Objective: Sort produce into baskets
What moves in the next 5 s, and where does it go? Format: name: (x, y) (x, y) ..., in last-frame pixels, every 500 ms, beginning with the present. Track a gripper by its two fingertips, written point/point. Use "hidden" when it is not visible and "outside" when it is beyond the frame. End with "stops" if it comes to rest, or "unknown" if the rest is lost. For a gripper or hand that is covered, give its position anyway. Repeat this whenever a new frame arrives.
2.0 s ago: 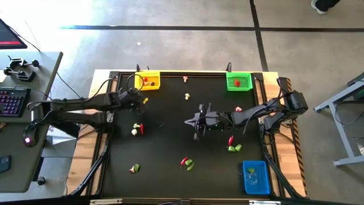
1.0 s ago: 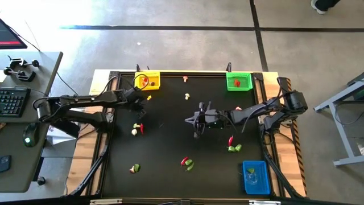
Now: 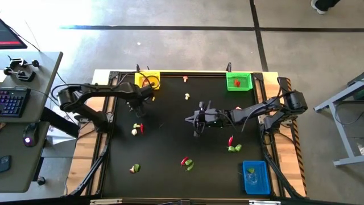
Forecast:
red chili pepper: hidden hidden hidden (172, 102) (173, 108) (176, 107) (179, 106) hidden hidden hidden hidden
left gripper: (135, 99)/(133, 105) (135, 101)/(134, 104) (153, 97)/(152, 100) (173, 99)/(173, 101) (175, 104)/(175, 106) (174, 102)/(174, 107) (173, 100)/(173, 107) (171, 101)/(171, 109) (169, 104)/(169, 112) stops
right gripper: (185, 119)/(185, 121) (185, 119)/(185, 121) (189, 121)/(189, 122) (181, 117)/(181, 120) (174, 107)/(173, 115) (176, 106)/(175, 112) (177, 106)/(177, 109) (198, 97)/(198, 100) (232, 84)/(232, 87) (238, 82)/(237, 85) (233, 82)/(232, 87)

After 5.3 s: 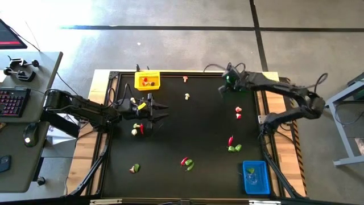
green bell pepper: (231, 149) (231, 149) hidden hidden hidden hidden hidden hidden hidden (256, 174) (256, 174)
left gripper: (169, 106)/(169, 114) (169, 107)/(169, 115) (169, 108)/(169, 116) (169, 108)/(169, 116) (169, 108)/(169, 116) (169, 108)/(169, 116) (169, 108)/(169, 116) (169, 109)/(169, 116) (167, 118)/(167, 123) (164, 127)/(164, 130) (162, 137)/(162, 139)
right gripper: (229, 83)/(227, 89) (221, 118)/(222, 125) (227, 143)/(231, 149) (227, 147)/(232, 152) (229, 146)/(233, 152) (232, 149)/(235, 153) (243, 159)/(247, 162) (251, 170)/(257, 173) (239, 160)/(243, 163) (227, 149)/(230, 154) (211, 145)/(214, 150)

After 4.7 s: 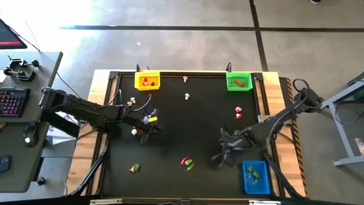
green chili pepper: (190, 167) (190, 167) (190, 167) (190, 167) (189, 165) (199, 158) hidden hidden hidden hidden (234, 84)
left gripper: (163, 131)/(163, 133) (162, 142)/(161, 143) (163, 142)/(162, 143) (163, 141)/(163, 143) (163, 141)/(163, 143) (163, 141)/(162, 143) (163, 138)/(163, 140) (162, 137)/(162, 139) (158, 134)/(158, 137) (144, 125)/(142, 132) (136, 113)/(135, 120)
right gripper: (222, 145)/(225, 150) (204, 145)/(206, 149) (193, 160)/(196, 166) (187, 164)/(191, 170) (188, 164)/(189, 167) (199, 157)/(200, 159) (217, 103)/(217, 106) (230, 84)/(229, 87) (236, 79)/(234, 83) (236, 78)/(233, 85) (234, 79)/(232, 84)

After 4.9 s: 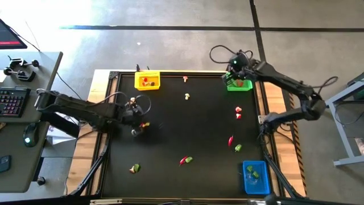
white mushroom: (133, 100) hidden hidden hidden hidden hidden hidden hidden (153, 82) stops
left gripper: (136, 114)/(135, 122) (136, 108)/(133, 114) (136, 101)/(131, 105) (135, 98)/(130, 100) (135, 95)/(132, 96) (141, 86)/(138, 88) (149, 80)/(146, 82) (150, 80)/(146, 84) (144, 83)/(140, 88) (137, 109)/(136, 117) (133, 142)/(127, 147)
right gripper: (235, 78)/(232, 84) (232, 81)/(230, 87) (230, 85)/(228, 91) (229, 87)/(226, 93) (228, 87)/(226, 93) (228, 88)/(226, 94) (228, 88)/(226, 95) (228, 89)/(225, 96) (220, 96)/(218, 102) (210, 106)/(210, 112) (210, 112)/(211, 114)

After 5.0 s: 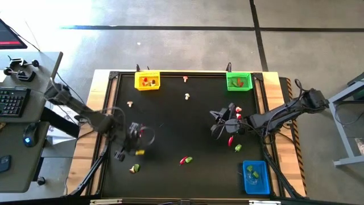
brown-capped mushroom: (132, 170) (132, 170) hidden hidden hidden hidden hidden hidden hidden hidden (151, 85)
left gripper: (133, 142)/(127, 147) (131, 158)/(125, 162) (135, 166)/(128, 170) (134, 168)/(130, 170) (133, 161)/(130, 163) (142, 117)/(141, 120) (147, 99)/(145, 103) (149, 90)/(147, 95) (152, 80)/(149, 86) (161, 86)/(161, 92) (164, 107)/(163, 113)
right gripper: (210, 112)/(211, 114) (210, 111)/(211, 113) (210, 111)/(212, 113) (210, 111)/(212, 113) (210, 111)/(212, 113) (210, 111)/(212, 113) (211, 110)/(212, 112) (212, 108)/(213, 111) (213, 107)/(214, 109) (221, 104)/(220, 108) (228, 108)/(228, 114)

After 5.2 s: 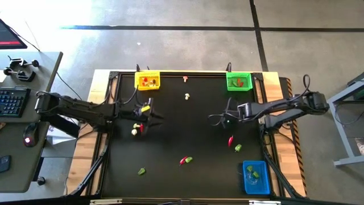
red chili pepper: (230, 141) (230, 141) hidden (233, 147) hidden hidden hidden hidden hidden (239, 81) (239, 81)
left gripper: (164, 117)/(163, 123) (165, 125)/(163, 130) (166, 125)/(164, 130) (166, 125)/(164, 130) (165, 124)/(164, 129) (165, 121)/(164, 127) (166, 119)/(165, 124) stops
right gripper: (231, 111)/(231, 117) (230, 128)/(233, 134) (230, 138)/(234, 143) (231, 141)/(233, 143) (227, 121)/(229, 123) (229, 84)/(229, 87) (238, 80)/(236, 83) (240, 80)/(237, 85) (242, 100)/(237, 105) (241, 105)/(235, 109) (240, 106)/(235, 110)

